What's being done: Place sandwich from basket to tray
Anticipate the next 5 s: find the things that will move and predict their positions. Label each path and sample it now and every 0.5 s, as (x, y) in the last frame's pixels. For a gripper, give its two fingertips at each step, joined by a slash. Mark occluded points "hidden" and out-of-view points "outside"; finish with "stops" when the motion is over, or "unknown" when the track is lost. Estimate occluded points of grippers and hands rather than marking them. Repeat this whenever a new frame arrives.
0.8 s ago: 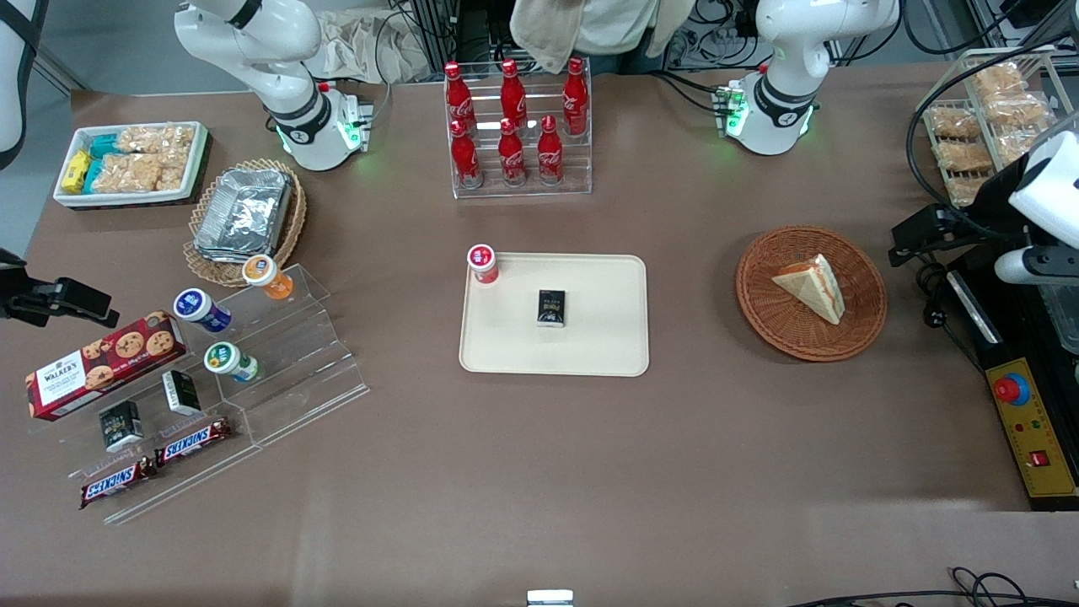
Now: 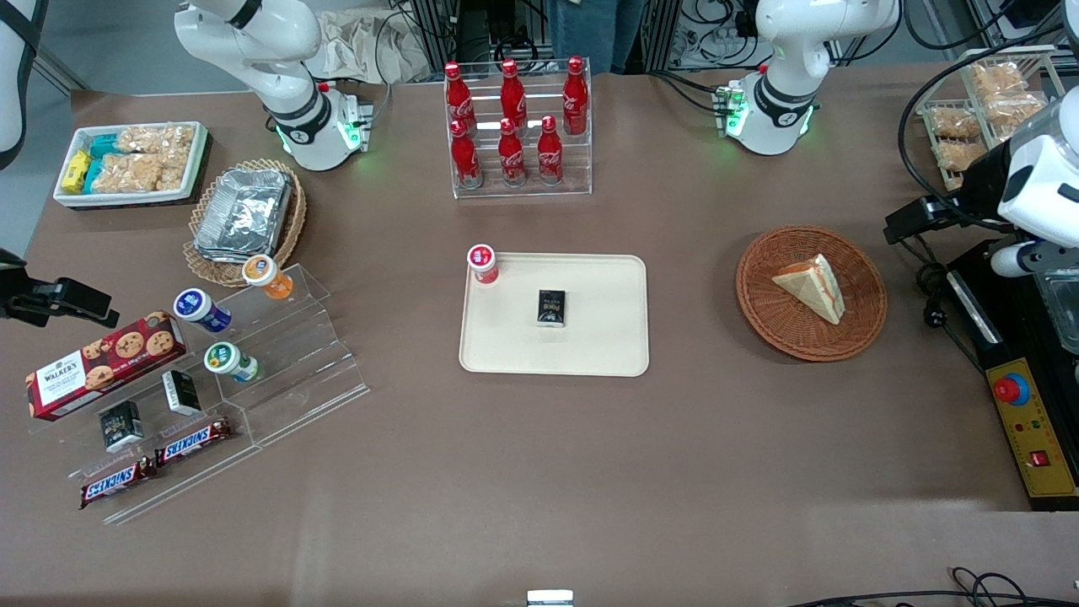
triangular sandwich: (813, 287) (813, 287) (813, 287) (813, 287) (813, 287) (814, 288) (820, 287) (794, 257) (711, 249) (666, 270) (642, 299)
gripper: (890, 238)/(954, 222) (871, 224)/(919, 191) (868, 223)/(903, 186) (835, 251)/(864, 217) (808, 277)/(833, 245) (798, 286)/(820, 257) (808, 284)/(818, 271) (797, 234)/(807, 229) (702, 211)/(714, 209) (655, 248)/(666, 248) (631, 280)/(641, 280)

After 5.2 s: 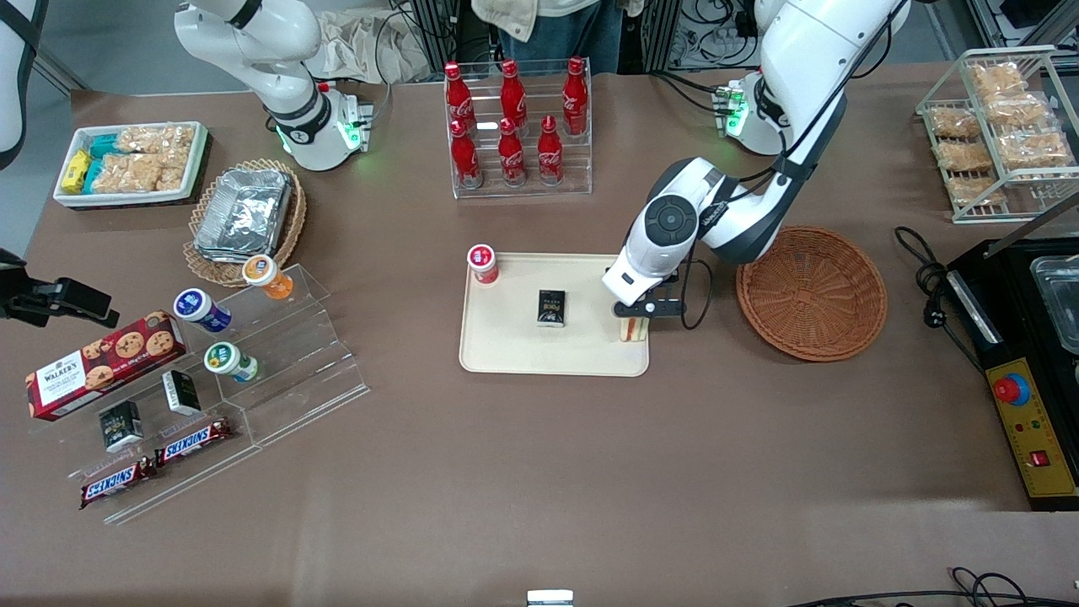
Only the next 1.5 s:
gripper: (630, 286)/(640, 286) (619, 288)/(646, 287) (626, 287)/(676, 281) (712, 276)/(774, 269)

